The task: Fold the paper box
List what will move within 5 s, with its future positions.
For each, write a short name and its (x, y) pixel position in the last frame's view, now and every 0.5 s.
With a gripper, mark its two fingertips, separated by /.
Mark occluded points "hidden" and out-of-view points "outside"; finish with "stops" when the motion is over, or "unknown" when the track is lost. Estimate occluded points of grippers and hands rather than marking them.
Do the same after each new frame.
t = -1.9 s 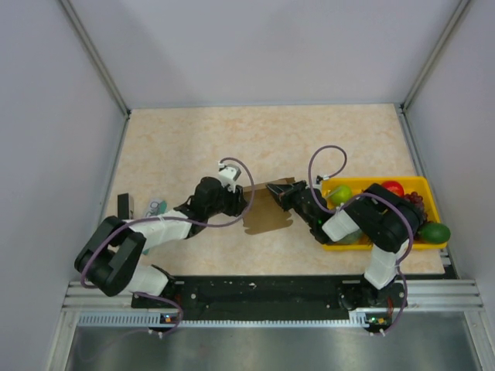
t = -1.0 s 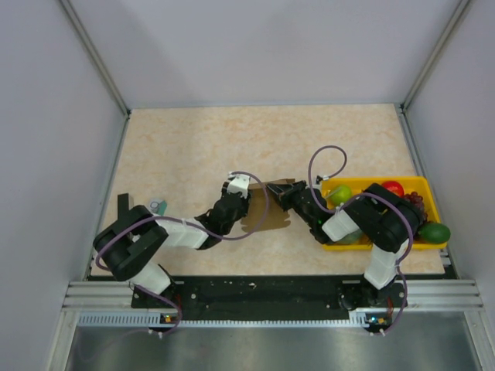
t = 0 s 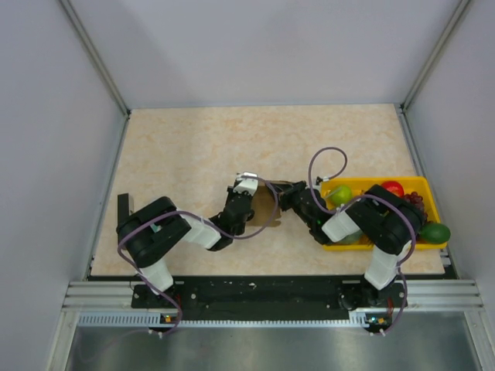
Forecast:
brown cardboard box: (263, 204) (261, 206) (267, 217) (269, 222) (266, 225) (264, 227) (262, 225) stops
robot's left gripper: (240, 185)/(240, 185) (242, 187)/(242, 187) (246, 193)/(246, 193) (253, 199)/(253, 199) (254, 196)/(254, 196) (249, 195)/(253, 197) (247, 201)/(259, 209) (233, 196)/(249, 203) (246, 185)/(259, 184) (249, 192)/(257, 192) (249, 195)/(252, 195)
robot's right gripper: (267, 184)/(267, 184) (271, 185)/(280, 197) (274, 184)/(291, 180) (267, 206)/(278, 201) (263, 207)/(271, 203) (261, 206)/(270, 203) (262, 207)/(273, 204) (268, 209)/(281, 205) (272, 209)/(286, 207) (276, 213)/(291, 211) (281, 220)/(296, 217)

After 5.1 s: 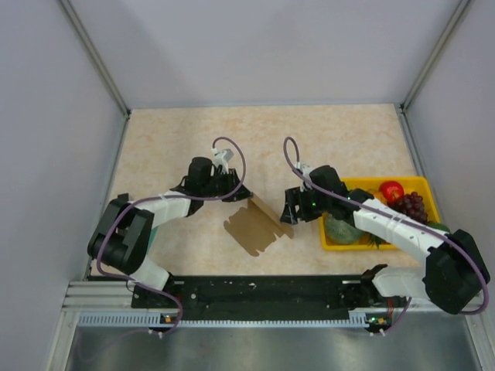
robot's left gripper: (249, 194)/(251, 194) (245, 197)/(247, 197) (247, 197)/(249, 196) (247, 197)/(249, 196) (247, 196)/(249, 196) (247, 197)/(249, 196) (247, 197)/(249, 196) (247, 196)/(249, 196) (248, 197)/(250, 196) (239, 204)/(252, 201) (228, 204)/(241, 202)
robot's right gripper: (281, 220)/(295, 216) (286, 217)/(300, 214) (283, 210)/(291, 211) (278, 219)/(284, 221) (275, 214)/(281, 218) (279, 218)/(284, 222) (278, 217)/(284, 222) (275, 211)/(279, 216) (279, 212)/(280, 214) (278, 211)/(278, 211) (272, 209)/(272, 209)

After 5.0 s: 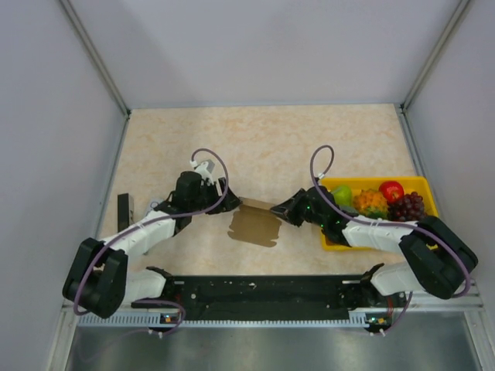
robot's left gripper: (228, 205)/(241, 202) (229, 205)/(244, 204) (234, 200)/(240, 200) stops
robot's right gripper: (272, 209)/(272, 209) (265, 207)/(265, 207) (263, 204)/(268, 208) (279, 210)/(288, 212) (283, 218)/(288, 219) (279, 212)/(284, 214) (278, 206)/(283, 208) (277, 207)/(281, 208) (279, 206)/(279, 206) (270, 205)/(270, 205) (271, 210)/(280, 210)

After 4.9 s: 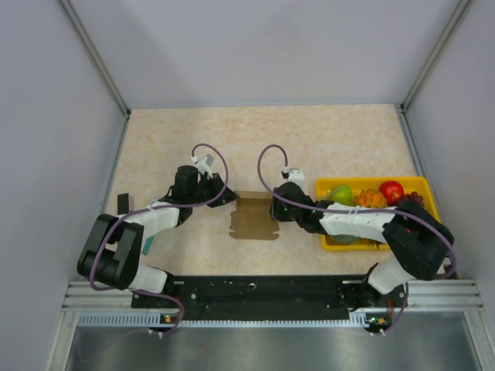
robot's left gripper: (236, 197)/(238, 197) (236, 198)/(238, 197) (236, 198)/(239, 197) (237, 198)/(239, 198) (238, 199)/(240, 199) (238, 200)/(240, 200) (238, 201)/(240, 200) (238, 202)/(240, 202) (224, 180)/(236, 180) (244, 168)/(253, 167) (253, 183)/(261, 186)
robot's right gripper: (271, 210)/(279, 210) (284, 202)/(291, 199) (282, 198)/(286, 192) (281, 200)/(282, 199) (280, 198)/(280, 198) (277, 202)/(278, 202) (277, 208)/(284, 206) (280, 201)/(281, 201) (277, 198)/(277, 198) (274, 197)/(274, 197) (272, 197)/(272, 197)

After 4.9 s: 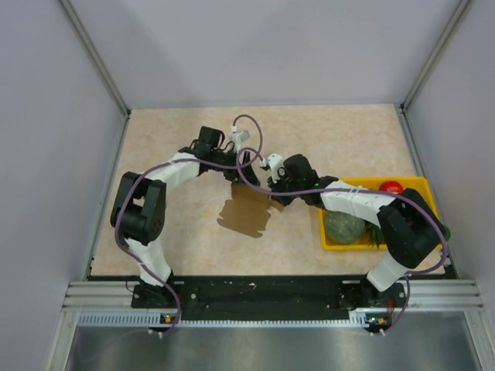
brown cardboard box: (247, 209) (252, 216) (256, 221) (257, 223) (258, 223) (262, 227) (262, 235) (264, 230) (245, 215) (244, 213) (248, 221)
robot's left gripper: (251, 181)/(260, 184) (251, 193)/(259, 196) (252, 199)/(257, 203) (252, 201)/(258, 205) (252, 201)/(258, 205) (254, 205)/(259, 207) (256, 212)/(261, 214) (253, 208)/(263, 213) (242, 187)/(251, 187) (244, 176)/(252, 177) (246, 193)/(253, 196)
robot's right gripper: (273, 197)/(273, 197) (273, 196)/(273, 196) (275, 200)/(282, 195) (279, 196)/(285, 192) (278, 197)/(283, 191) (279, 198)/(280, 197) (273, 207)/(274, 206) (277, 206)/(277, 206) (272, 196)/(272, 196) stops

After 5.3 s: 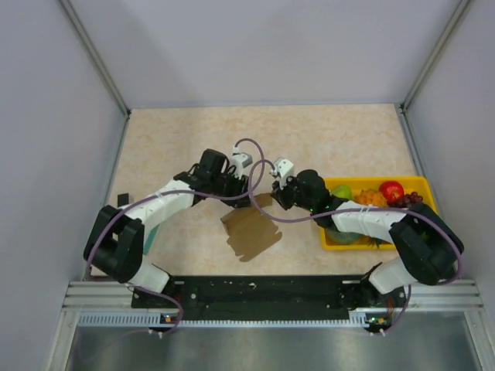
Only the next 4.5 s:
brown cardboard box: (251, 229) (258, 233) (258, 233) (258, 234) (260, 235) (262, 237) (264, 238) (263, 237) (265, 236) (273, 236)
robot's left gripper: (246, 202)/(251, 205) (252, 202)/(258, 206) (242, 196)/(252, 199) (246, 208)/(252, 209) (250, 212)/(254, 212) (251, 212)/(256, 213) (252, 212)/(257, 213) (249, 212)/(256, 213) (249, 212)/(253, 212) (254, 215)/(258, 216)
robot's right gripper: (270, 193)/(272, 192) (274, 199)/(280, 193) (273, 195)/(276, 188) (272, 197)/(272, 192) (268, 201)/(269, 198) (266, 202)/(267, 200) (266, 201)/(266, 201) stops

